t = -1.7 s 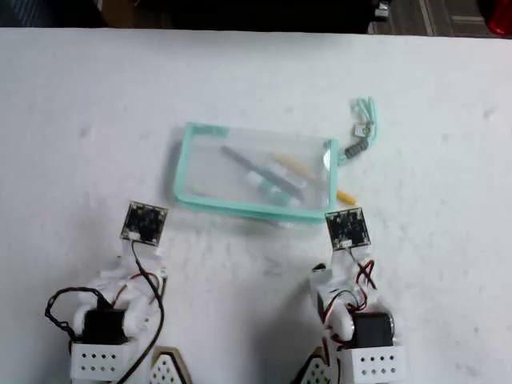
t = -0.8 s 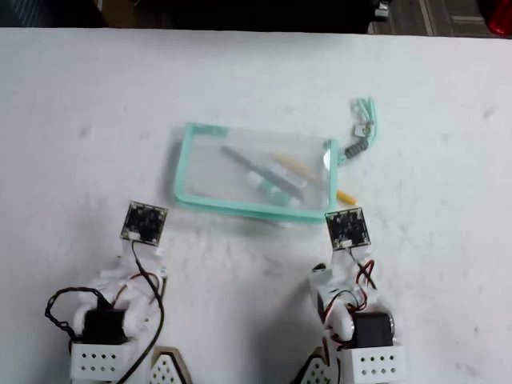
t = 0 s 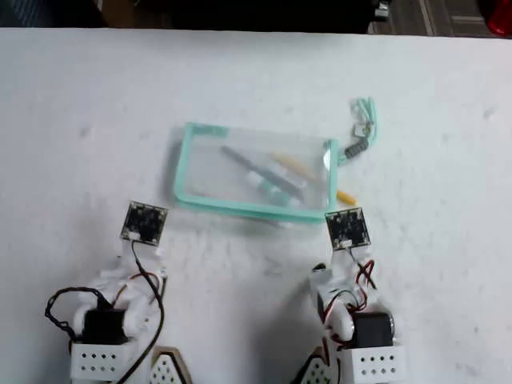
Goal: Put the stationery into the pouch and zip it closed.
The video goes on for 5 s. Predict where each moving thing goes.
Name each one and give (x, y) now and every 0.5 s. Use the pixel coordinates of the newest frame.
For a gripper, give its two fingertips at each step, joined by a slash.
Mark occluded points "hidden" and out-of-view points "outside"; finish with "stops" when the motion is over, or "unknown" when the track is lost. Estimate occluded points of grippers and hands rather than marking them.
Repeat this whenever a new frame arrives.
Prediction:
left gripper: (150, 242)/(154, 242) (138, 236)/(143, 237) (127, 231)/(132, 231) (116, 226)/(121, 226) (86, 186)/(90, 186) (115, 157)/(118, 158) (149, 149)/(153, 150) (176, 154)/(180, 156) (176, 155)/(180, 156) (174, 155)/(178, 157) (171, 156)/(176, 158)
right gripper: (323, 263)/(346, 258) (329, 254)/(353, 250) (334, 244)/(360, 242) (339, 234)/(367, 234) (367, 225)/(393, 229) (365, 226)/(392, 229) (363, 229)/(390, 230) (364, 232)/(390, 230) (352, 221)/(381, 213) (342, 194)/(369, 180) (352, 154)/(380, 146)

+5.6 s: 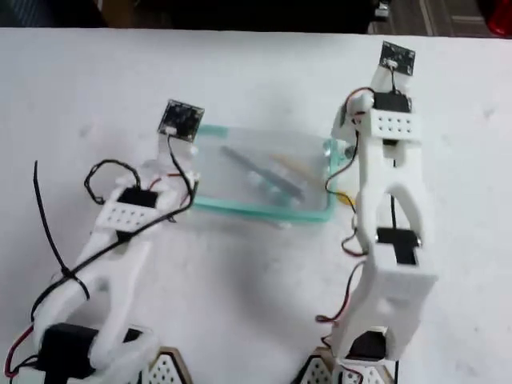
clear pouch with mint zipper: (256, 173) (256, 173) (253, 174) (250, 169) (247, 166) (235, 185) (222, 204) (218, 221) (246, 231) (245, 238) (228, 235)
left gripper: (181, 163)/(186, 165) (181, 163)/(186, 165) (181, 163)/(186, 165) (181, 164)/(186, 165) (175, 161)/(185, 163) (166, 186)/(189, 197) (156, 211)/(193, 231) (148, 223)/(195, 249) (145, 189)/(189, 208) (142, 170)/(187, 184) (141, 167)/(187, 180)
right gripper: (346, 146)/(372, 146) (343, 145)/(367, 153) (346, 146)/(358, 151) (341, 103)/(352, 106) (328, 66)/(340, 66) (294, 84)/(309, 79) (259, 101)/(278, 92) (230, 114)/(252, 102) (222, 115)/(247, 99) (219, 115)/(245, 98) (207, 119)/(231, 102)

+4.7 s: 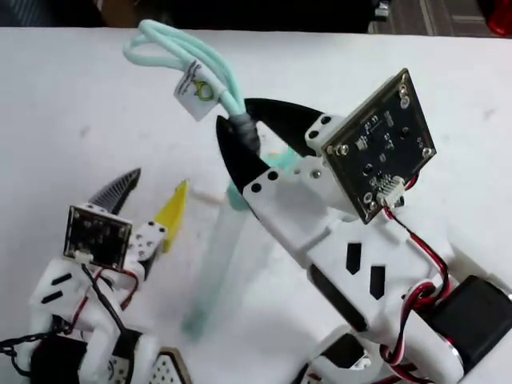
clear pouch with mint zipper: (236, 240) (222, 232) (250, 246) (214, 214) (214, 218) (206, 250) (204, 232) (202, 232) (192, 223) (182, 214) (184, 207)
left gripper: (141, 167)/(186, 180) (141, 167)/(187, 179) (68, 194)/(127, 193) (132, 228)/(192, 258) (106, 184)/(162, 194) (115, 158)/(169, 166) (46, 193)/(113, 185) (150, 194)/(209, 214) (157, 183)/(198, 203) (164, 172)/(188, 191) (166, 184)/(198, 196)
right gripper: (218, 115)/(245, 98) (199, 121)/(222, 104) (187, 115)/(208, 99) (171, 97)/(193, 81) (169, 114)/(190, 95) (170, 122)/(190, 104) (159, 128)/(178, 114) (156, 123)/(174, 110) (162, 132)/(181, 119) (168, 141)/(188, 128) (171, 125)/(191, 112)

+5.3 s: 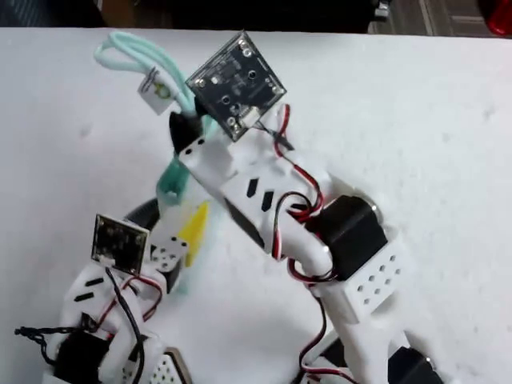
clear pouch with mint zipper: (186, 204) (183, 200) (184, 198) (185, 197) (186, 197) (186, 197) (186, 197) (186, 197) (186, 197) (186, 197) (198, 202)
yellow pen: hidden hidden hidden hidden (313, 178) (313, 178) (313, 178) (313, 178) (314, 177) (318, 175) (327, 154)
left gripper: (166, 195)/(207, 201) (169, 192)/(185, 193) (170, 191)/(186, 194) (170, 191)/(186, 194) (171, 191)/(186, 194) (171, 192)/(186, 195) (171, 193)/(186, 196) (171, 193)/(186, 196) (171, 193)/(186, 196) (171, 193)/(186, 196) (185, 195)/(203, 202)
right gripper: (171, 112)/(193, 98) (173, 89)/(194, 77) (196, 67)/(213, 59) (215, 50)/(231, 43) (241, 63)/(258, 56) (278, 123)/(300, 112) (308, 173)/(333, 159) (307, 181)/(329, 165) (303, 177)/(320, 164) (308, 171)/(318, 163) (319, 148)/(329, 142)

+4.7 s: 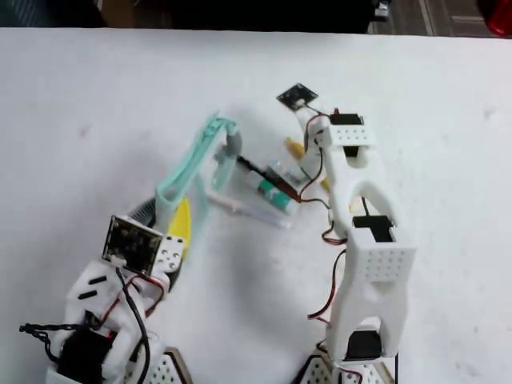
clear pouch with mint zipper: (186, 197) (206, 205) (206, 205) (206, 205) (205, 204) (201, 203) (197, 201) (188, 198) (171, 193) (162, 190) (162, 190)
yellow pen: (319, 174) (333, 141) (287, 95) (232, 75) (176, 99) (178, 139) (180, 180) (180, 203) (177, 201) stops
left gripper: (171, 193)/(186, 196) (194, 196)/(214, 206) (194, 196)/(214, 206) (194, 196)/(214, 206) (193, 196)/(212, 205) (186, 194)/(205, 202) (179, 193)/(199, 199) (170, 191)/(188, 196) (156, 189)/(174, 193) (147, 187)/(165, 190) (147, 187)/(165, 190)
right gripper: (310, 168)/(319, 162) (326, 134)/(335, 129) (278, 100)/(293, 93) (222, 91)/(241, 83) (169, 120)/(187, 109) (166, 149)/(190, 127) (163, 178)/(193, 145) (177, 189)/(210, 154) (219, 174)/(249, 150) (242, 168)/(268, 150) (243, 165)/(257, 155)

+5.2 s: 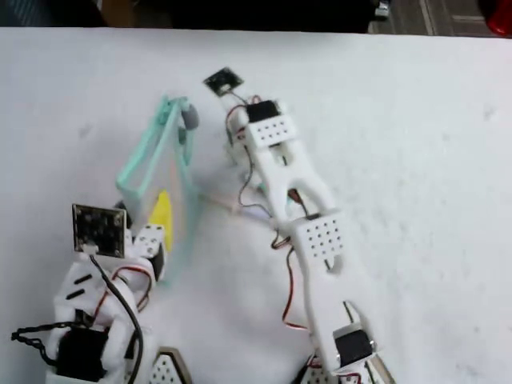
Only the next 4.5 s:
clear pouch with mint zipper: (162, 190) (162, 190) (165, 194) (170, 196) (173, 196) (174, 196) (179, 197) (150, 188) (138, 187) (126, 187)
yellow pen: (175, 200) (177, 201) (179, 203) (182, 206) (183, 206) (183, 206) (187, 206) (169, 203) (156, 201) (143, 199)
red and black pen: (264, 173) (282, 130) (280, 68) (249, 124) (150, 92) (160, 128) hidden (166, 198) (154, 195) (142, 193)
left gripper: (147, 187)/(165, 190) (151, 187)/(170, 190) (166, 184)/(186, 189) (177, 187)/(196, 194) (179, 189)/(198, 196) (179, 189)/(198, 196) (179, 189)/(198, 196) (135, 184)/(153, 186) (121, 184)/(139, 185) (108, 183)/(124, 183)
right gripper: (244, 162)/(253, 156) (263, 107)/(272, 102) (261, 26)/(275, 19) (232, 108)/(246, 99) (128, 67)/(143, 58) (138, 110)/(152, 102) (167, 135)/(218, 104) (230, 138)/(272, 118) (224, 170)/(257, 151) (219, 202)/(241, 185)

